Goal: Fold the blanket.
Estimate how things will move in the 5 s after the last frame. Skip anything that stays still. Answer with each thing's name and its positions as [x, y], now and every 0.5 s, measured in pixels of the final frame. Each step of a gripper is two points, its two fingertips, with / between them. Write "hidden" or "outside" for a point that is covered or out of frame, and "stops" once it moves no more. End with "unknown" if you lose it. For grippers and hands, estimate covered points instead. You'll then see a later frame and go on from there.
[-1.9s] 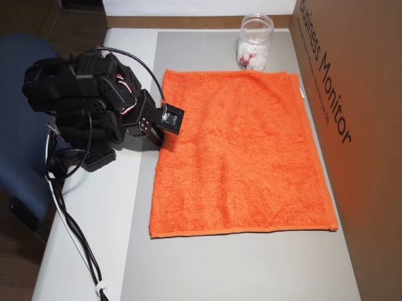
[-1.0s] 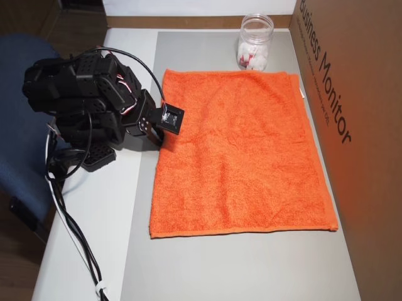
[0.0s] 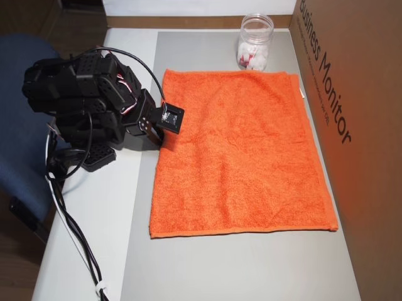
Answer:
black robot gripper: [160, 147]/[163, 142] [158, 142]/[161, 138] [160, 129]/[163, 125] [150, 110]/[153, 105] [147, 112]/[151, 106] [135, 136]/[142, 132] [121, 170]/[136, 163] [116, 207]/[142, 196] [124, 222]/[151, 211] [129, 232]/[155, 219] [137, 238]/[162, 223]

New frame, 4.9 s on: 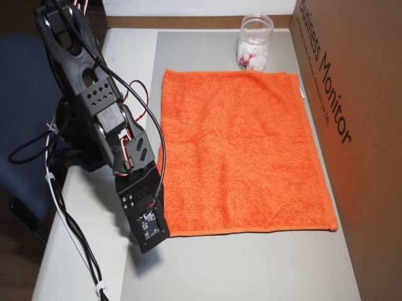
orange towel: [238, 155] [238, 155] [238, 155] [238, 155] [238, 155] [238, 155] [240, 155] [242, 155] [246, 153] [254, 147] [261, 141]
black robot gripper: [137, 238]/[162, 223] [138, 239]/[162, 224] [141, 239]/[163, 224] [143, 239]/[163, 225] [146, 239]/[163, 226] [151, 235]/[159, 228] [160, 222]/[169, 216] [169, 210]/[178, 204] [184, 183]/[191, 176] [204, 143]/[207, 133] [227, 109]/[226, 96]

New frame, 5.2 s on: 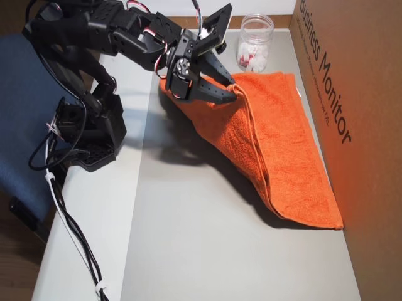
orange towel: [264, 139] [266, 134] [264, 123] [263, 116] [262, 114] [262, 118] [263, 120] [263, 122] stops
black robot gripper: [237, 97]/[235, 84] [256, 75]/[252, 63] [276, 49]/[272, 39] [285, 31]/[281, 24] [285, 27]/[281, 22] [286, 39]/[282, 35] [286, 50]/[282, 47] [285, 58]/[281, 53] [283, 65]/[280, 60] [282, 67]/[278, 60] [282, 67]/[275, 57]

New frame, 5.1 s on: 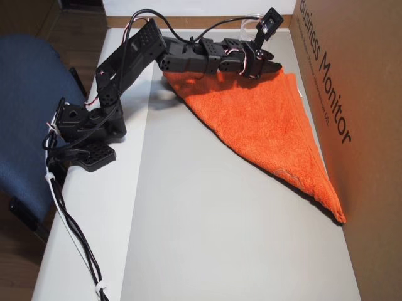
black robot gripper: [281, 66]/[274, 56] [286, 43]/[278, 33] [276, 38]/[268, 28] [258, 40]/[251, 34] [239, 42]/[234, 41] [214, 44]/[217, 42] [184, 48]/[198, 41] [166, 54]/[183, 47] [158, 65]/[176, 57] [158, 77]/[175, 71] [161, 81]/[178, 76]

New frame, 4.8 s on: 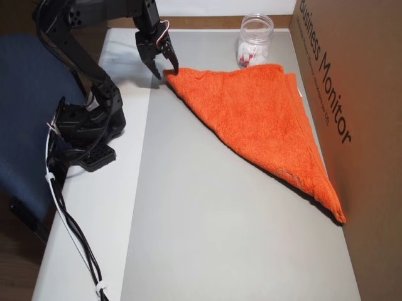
black robot gripper: [160, 79]/[177, 73] [162, 85]/[178, 79] [163, 86]/[177, 83] [165, 86]/[173, 83] [168, 81]/[175, 79] [171, 77]/[176, 75] [173, 72]/[178, 70] [177, 65]/[182, 63] [185, 54]/[189, 51] [203, 42]/[206, 36] [224, 38]/[225, 32]

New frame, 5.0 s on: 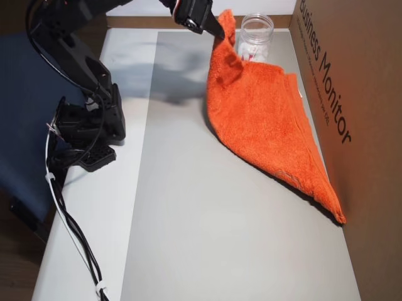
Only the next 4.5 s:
orange towel: [269, 121] [278, 127] [283, 143] [285, 152] [288, 158] [290, 160] stops
black robot gripper: [224, 38]/[225, 32] [256, 53]/[258, 46] [276, 88]/[277, 80] [294, 132]/[293, 121] [310, 173]/[309, 160] [321, 194]/[319, 181] [326, 193]/[325, 180] [331, 191]/[331, 179] [335, 185]/[335, 170] [334, 196]/[332, 181]

